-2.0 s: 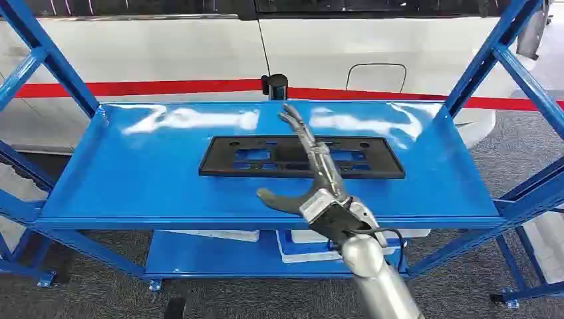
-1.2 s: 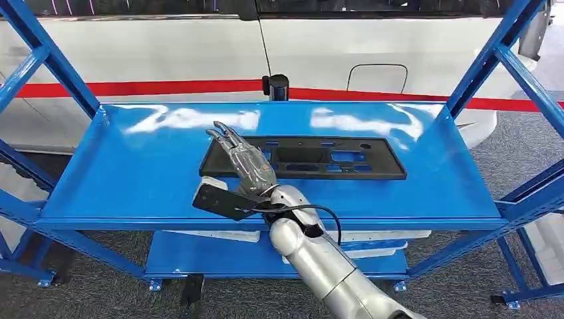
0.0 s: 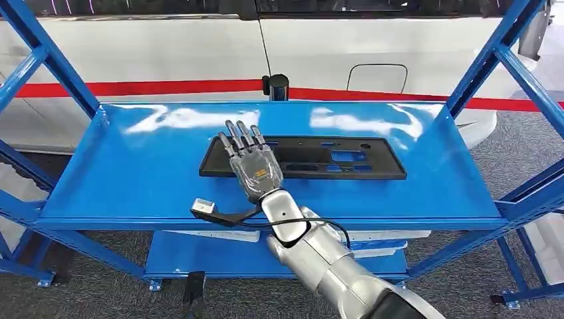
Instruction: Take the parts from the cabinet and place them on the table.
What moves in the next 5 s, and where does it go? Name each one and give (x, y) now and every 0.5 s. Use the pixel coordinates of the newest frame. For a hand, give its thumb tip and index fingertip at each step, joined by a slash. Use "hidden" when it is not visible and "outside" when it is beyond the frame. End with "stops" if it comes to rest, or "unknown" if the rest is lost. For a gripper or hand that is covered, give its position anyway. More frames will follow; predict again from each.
black license plate holder: (302, 158) (302, 158) (318, 150) (338, 135) (371, 92) (404, 31) (398, 11) (387, 10) (386, 19) (400, 36) (410, 43)
five-fingered robot hand: (238, 182)/(220, 134) (267, 172)/(253, 126) (308, 165)/(299, 134) (347, 152)/(345, 135) (382, 113)/(390, 103) (411, 63)/(433, 51) (389, 49)/(414, 26) (377, 37)/(407, 22) (378, 37)/(409, 30) (392, 54)/(420, 51) (402, 54)/(429, 53)

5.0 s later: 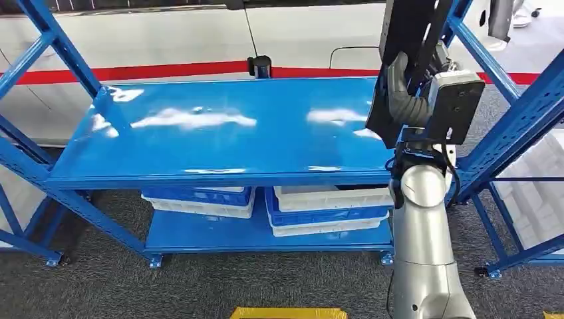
black license plate holder: (410, 43) (397, 29) (400, 38) (413, 64) (427, 90) (431, 99) (435, 103) (439, 108) (442, 112) (444, 113) (455, 112)
five-fingered robot hand: (402, 54)/(429, 53) (388, 38)/(417, 39) (385, 56)/(414, 58) (388, 95)/(415, 100) (391, 135)/(417, 141) (396, 146)/(420, 152) (402, 149)/(425, 155) (408, 152)/(430, 158) (414, 155)/(435, 161) (414, 158)/(435, 162) (420, 156)/(443, 163)

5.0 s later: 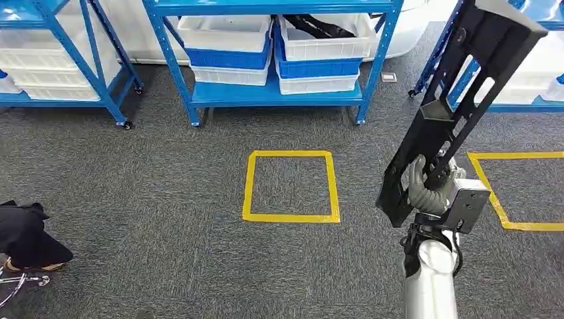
black license plate holder: (455, 112) (457, 115) (464, 121) (464, 122) (471, 128) (476, 135) (481, 136) (488, 128) (485, 122) (482, 116) (477, 111)
five-fingered robot hand: (420, 156)/(443, 163) (423, 159)/(445, 165) (429, 165)/(450, 169) (427, 166)/(449, 171) (434, 171)/(457, 175) (439, 177)/(460, 181) (444, 177)/(464, 182) (452, 171)/(473, 177) (450, 167)/(471, 173) (447, 160)/(468, 167) (443, 155)/(463, 162)

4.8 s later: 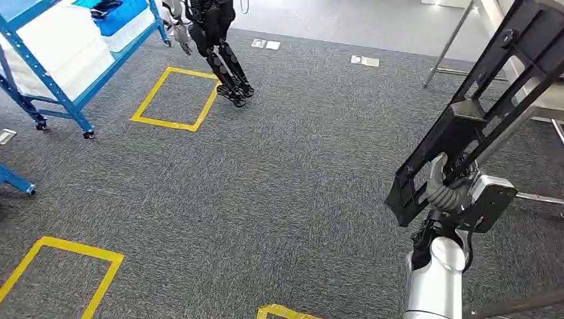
black license plate holder: (478, 110) (477, 113) (476, 115) (475, 115) (495, 102) (508, 94) (508, 92) (505, 90) (504, 89) (492, 87) (484, 88)
five-fingered robot hand: (443, 154)/(464, 161) (443, 156)/(463, 163) (442, 157)/(463, 165) (445, 154)/(467, 160) (476, 127)/(505, 129) (490, 116)/(521, 116) (490, 114)/(520, 113) (487, 114)/(517, 112) (485, 119)/(516, 115) (473, 121)/(504, 117) (467, 125)/(496, 121)

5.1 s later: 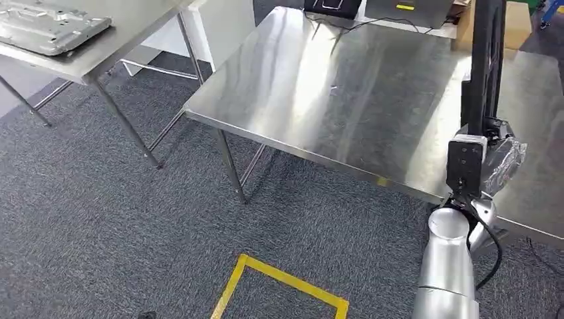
black license plate holder: (483, 88) (483, 92) (483, 96) (475, 107) (455, 128) (435, 149) (422, 162) (419, 163) (417, 163) (417, 164) (421, 165)
five-fingered robot hand: (466, 126)/(494, 122) (468, 133)/(495, 127) (470, 141)/(496, 131) (465, 147)/(488, 134) (448, 152)/(467, 137) (431, 156)/(446, 139) (423, 160)/(438, 139) (427, 163)/(450, 134) (431, 167)/(462, 129) (430, 183)/(464, 133) (421, 199)/(457, 140)

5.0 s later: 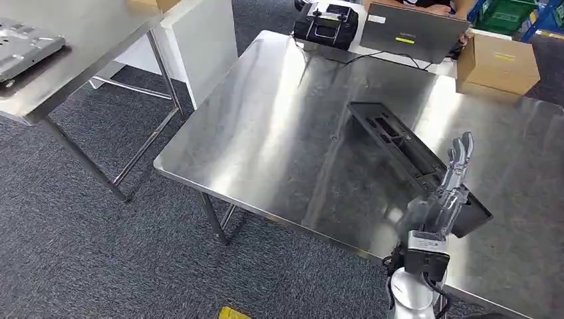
black license plate holder: (421, 165) (415, 157) (411, 142) (406, 121) (407, 101) (403, 84) (403, 70) (415, 59) (463, 70) (524, 93) hidden
five-fingered robot hand: (421, 199)/(457, 140) (399, 188)/(423, 133) (395, 191)/(415, 139) (396, 191)/(414, 141) (399, 194)/(418, 146) (410, 205)/(432, 158) (424, 220)/(450, 174) (432, 228)/(463, 184) (442, 215)/(471, 183) (447, 216)/(475, 189) outside

